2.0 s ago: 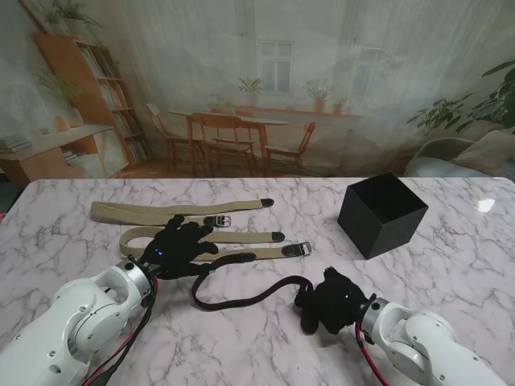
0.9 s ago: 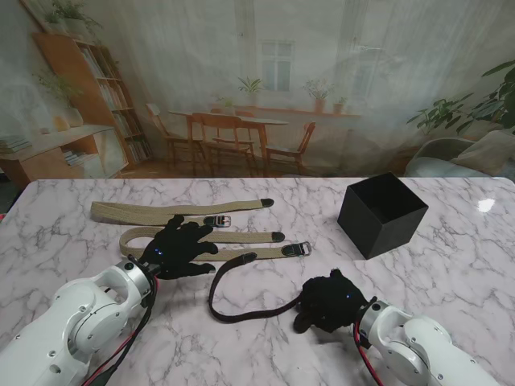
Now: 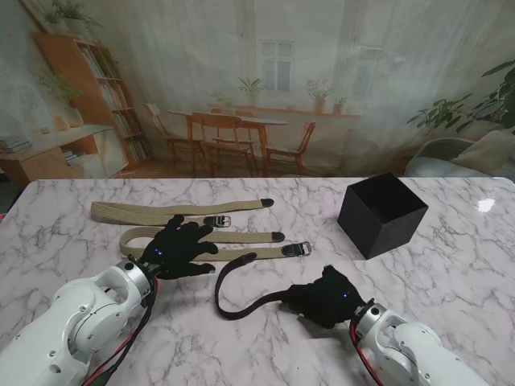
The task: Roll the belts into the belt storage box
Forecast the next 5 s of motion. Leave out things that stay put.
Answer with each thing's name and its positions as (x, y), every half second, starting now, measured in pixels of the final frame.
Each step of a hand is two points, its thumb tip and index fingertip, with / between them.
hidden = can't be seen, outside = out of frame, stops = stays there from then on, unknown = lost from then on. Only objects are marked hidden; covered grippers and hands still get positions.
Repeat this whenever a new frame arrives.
dark brown belt: (266, 295) (267, 296) (270, 298) (273, 299) (275, 298) (276, 299) (277, 299) (278, 299) (272, 289) (271, 289) (287, 294)
right robot hand: (291, 307)/(289, 292) (296, 314)/(290, 299) (302, 317)/(290, 301) (307, 319)/(292, 301) (310, 315)/(298, 302) (312, 317)/(303, 298) (306, 315)/(302, 294) (301, 314)/(302, 291) (295, 306)/(285, 292) (293, 309)/(290, 297) (303, 320)/(293, 304)

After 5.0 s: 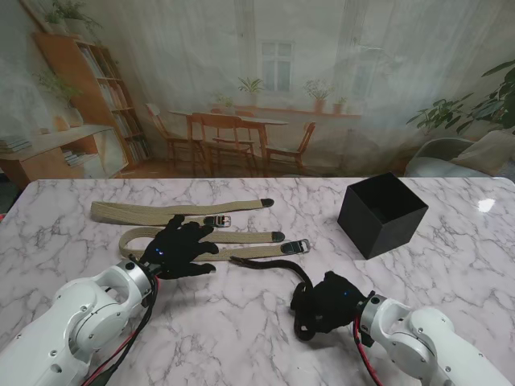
right robot hand: (303, 320)/(293, 304) (305, 317)/(295, 306) (308, 317)/(297, 299) (310, 318)/(300, 281) (312, 314)/(310, 279) (311, 309)/(311, 282) (308, 308)/(309, 284) (305, 307)/(305, 284) (302, 307)/(300, 284) (300, 304)/(296, 284) (299, 304)/(296, 281)

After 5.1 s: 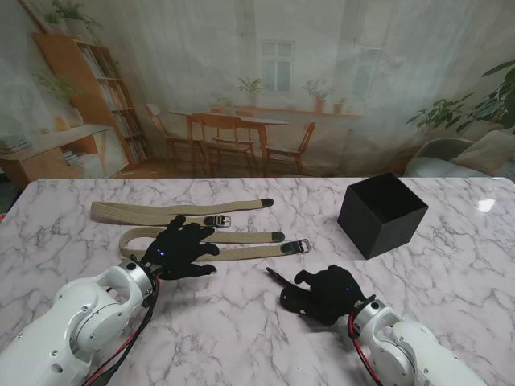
dark brown belt: (297, 298) (299, 296) (303, 297) (319, 271) (354, 218) (386, 196) (387, 194) (381, 200) (378, 205) (377, 209) hidden
left robot hand: (215, 271)/(218, 252) (215, 271)/(218, 253) (215, 271)/(218, 253) (214, 270)/(217, 252) (214, 270)/(217, 252) (215, 272)/(219, 253) (216, 272)/(220, 253) (217, 272)/(220, 253) (217, 272)/(220, 253) (217, 271)/(221, 252) (218, 266)/(223, 242)
right robot hand: (299, 304)/(295, 281) (302, 304)/(303, 283) (307, 305)/(308, 284) (322, 280)/(326, 259) (357, 229)/(357, 209) (389, 205)/(385, 185) (390, 204)/(386, 185) (384, 206)/(377, 190) (380, 206)/(372, 187) (374, 203)/(369, 176) (362, 196)/(350, 165)

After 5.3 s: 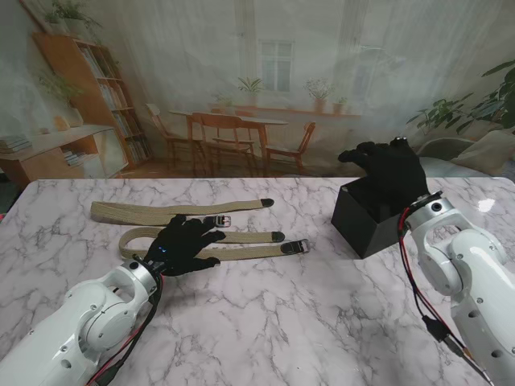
left robot hand: (218, 263)/(224, 236) (220, 257)/(222, 233) (219, 257)/(221, 232) (193, 249)/(192, 230) (170, 248)/(167, 225) (156, 258)/(157, 235) (144, 266)/(149, 245) (136, 268)/(142, 248) (135, 264)/(139, 247) (133, 264)/(136, 248) (128, 266)/(131, 250)
right robot hand: (354, 191)/(340, 158) (297, 219)/(297, 189) (291, 245)/(291, 222) (300, 244)/(301, 221) (300, 244)/(303, 220) stops

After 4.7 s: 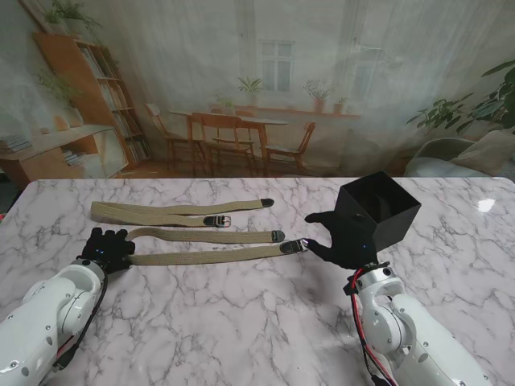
khaki woven belt: (208, 247) (206, 249) (206, 245) (212, 245) (222, 250) (229, 254) stops
left robot hand: (131, 265)/(134, 249) (126, 268)/(130, 251) (129, 259)/(133, 246) (147, 255)/(150, 244) (171, 265)/(176, 252) (181, 274)/(187, 260) (177, 274)/(182, 260) (177, 275)/(183, 261) (178, 273)/(184, 260) (182, 272)/(188, 259) (185, 271)/(191, 258)
right robot hand: (303, 242)/(306, 220) (304, 241)/(307, 219) (301, 244)/(303, 221) (287, 255)/(286, 226) (261, 268)/(255, 231) (238, 272)/(226, 241) (238, 279)/(242, 267) (244, 273)/(249, 262) (247, 259)/(251, 247) (234, 272)/(232, 253) (221, 286)/(214, 258)

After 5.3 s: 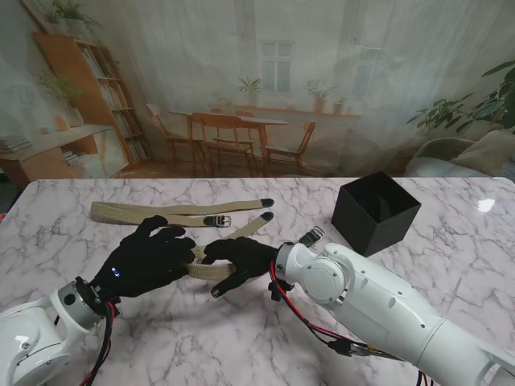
khaki woven belt: (231, 254) (235, 261) (240, 269) (248, 277) (257, 284) (258, 283) (258, 282) (255, 280) (248, 280) (239, 279) (231, 274)
left robot hand: (187, 270)/(193, 257) (186, 275)/(192, 262) (186, 280)/(192, 267) (186, 286)/(192, 274) (189, 293)/(195, 279) (194, 320)/(212, 292) (199, 332)/(218, 305) (190, 321)/(200, 308) (164, 313)/(173, 299) (147, 308)/(155, 295) (142, 307)/(150, 294)
right robot hand: (213, 294)/(204, 261) (234, 301)/(227, 273) (255, 309)/(252, 285) (275, 313)/(273, 292) (291, 314)/(289, 294) (291, 312)/(290, 292) (292, 309)/(291, 290) (294, 309)/(294, 289) (304, 313)/(302, 294) (315, 305)/(312, 291) (319, 290)/(317, 281)

